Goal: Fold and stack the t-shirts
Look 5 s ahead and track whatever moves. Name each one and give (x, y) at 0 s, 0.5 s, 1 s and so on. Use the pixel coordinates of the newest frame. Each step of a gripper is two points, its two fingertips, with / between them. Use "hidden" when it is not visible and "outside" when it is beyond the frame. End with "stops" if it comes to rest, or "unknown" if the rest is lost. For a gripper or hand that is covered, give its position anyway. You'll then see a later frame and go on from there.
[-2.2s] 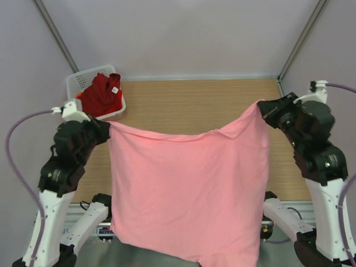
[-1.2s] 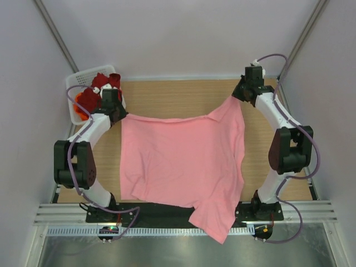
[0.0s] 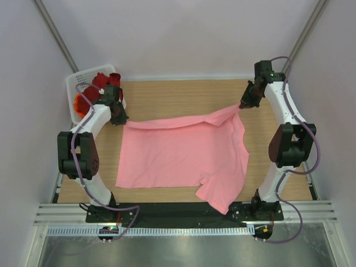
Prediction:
robot's left gripper: (124, 123)/(124, 123) (122, 130)/(122, 130) (121, 133)/(121, 133) (122, 138)/(122, 138) (121, 138)/(121, 138) (118, 140)/(124, 139) (121, 127)/(127, 125) (131, 132)/(134, 130) (131, 132)/(135, 131) (130, 131)/(138, 128) (130, 136)/(138, 133)
robot's right gripper: (240, 108)/(240, 108) (239, 124)/(239, 124) (240, 123)/(240, 123) (242, 134)/(242, 134) (243, 143)/(243, 143) (243, 145)/(246, 146) (239, 111)/(248, 114) (235, 116)/(241, 118) (238, 113)/(238, 113) (236, 106)/(245, 109) (217, 132)/(221, 132)

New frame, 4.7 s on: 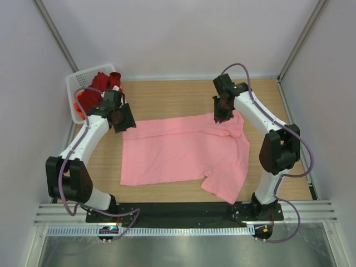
robot's left gripper: (127, 129)/(135, 126) (130, 138)/(138, 135) (130, 138)/(138, 136) (130, 139)/(138, 136) (130, 139)/(138, 136) (131, 139)/(139, 137) stops
robot's right gripper: (218, 122)/(221, 122) (214, 134)/(220, 134) (218, 134)/(218, 134) (216, 122)/(216, 122) (213, 112)/(218, 112) (212, 121)/(213, 121) (230, 127)/(235, 129) (226, 127)/(230, 130) (231, 128)/(231, 128) (248, 133)/(248, 133) (225, 131)/(233, 132)

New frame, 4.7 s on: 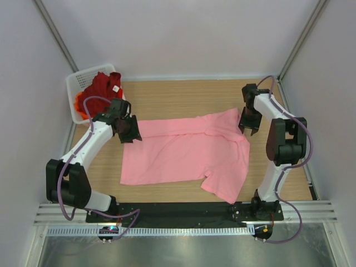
robot's right gripper: (243, 133)/(251, 135) (217, 132)/(218, 132) (215, 132)/(219, 133) (214, 123)/(221, 123) (219, 120)/(223, 120) (217, 136)/(221, 136) (215, 129)/(220, 130) (218, 126)/(218, 126) (213, 140)/(213, 140) (230, 128)/(238, 130) (226, 111)/(234, 114)

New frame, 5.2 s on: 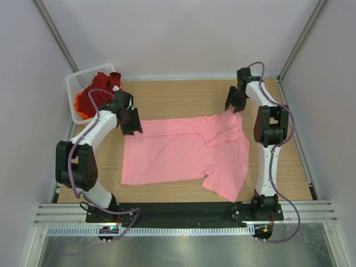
robot's left gripper: (135, 134)/(142, 132) (136, 135)/(142, 133) (134, 137)/(140, 135) (129, 131)/(138, 127) (122, 172)/(129, 167) (122, 183)/(128, 177) (126, 180)/(126, 180) (119, 169)/(119, 169) (120, 169)/(120, 169) stops
robot's right gripper: (226, 109)/(234, 112) (230, 111)/(234, 113) (241, 111)/(241, 111) (243, 104)/(255, 107) (215, 149)/(228, 149) (222, 168)/(235, 169) (221, 169)/(234, 169) (221, 184)/(233, 183) (231, 192)/(237, 194) (232, 192)/(238, 197) (234, 193)/(234, 193)

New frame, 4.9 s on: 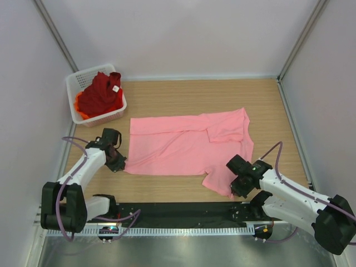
pink t-shirt: (195, 148) (194, 147) (193, 146) (192, 145) (192, 141) (192, 136) stops
robot's left gripper: (122, 168)/(122, 168) (122, 172)/(122, 172) (124, 179)/(124, 179) (124, 172)/(124, 172) (125, 158)/(125, 158) (128, 143)/(128, 143) (128, 138)/(128, 138) (129, 137)/(129, 137) (129, 137)/(129, 137) (128, 136)/(128, 136) (120, 132)/(128, 128)
robot's right gripper: (234, 193)/(234, 193) (241, 180)/(241, 180) (248, 171)/(248, 171) (248, 169)/(248, 169) (250, 146)/(250, 146) (244, 130)/(244, 130) (245, 122)/(245, 122) (243, 125)/(243, 125) (243, 124)/(243, 124) (240, 121)/(240, 121) (242, 112)/(251, 116)

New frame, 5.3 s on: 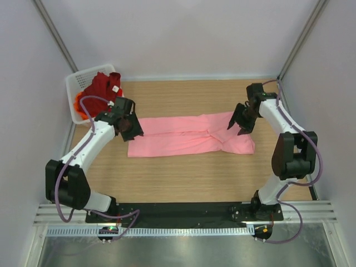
pink t-shirt: (192, 134) (192, 134) (192, 134) (192, 134) (192, 134) (192, 134) (192, 134) (192, 134) (192, 133) (194, 128) (194, 127)
robot's left gripper: (135, 138)/(142, 134) (147, 148)/(152, 146) (147, 148)/(153, 146) (147, 147)/(153, 145) (147, 147)/(153, 145) (147, 147)/(153, 145) (147, 147)/(153, 145) (147, 147)/(153, 145) (146, 145)/(153, 143) (143, 144)/(151, 143) (143, 129)/(158, 128)
robot's right gripper: (229, 129)/(238, 134) (222, 137)/(227, 141) (223, 138)/(224, 139) (220, 128)/(225, 131) (221, 140)/(226, 144) (222, 139)/(222, 139) (210, 114)/(211, 116) (230, 118)/(237, 122) (245, 154)/(249, 157) (253, 131)/(258, 134) (240, 115)/(255, 121)

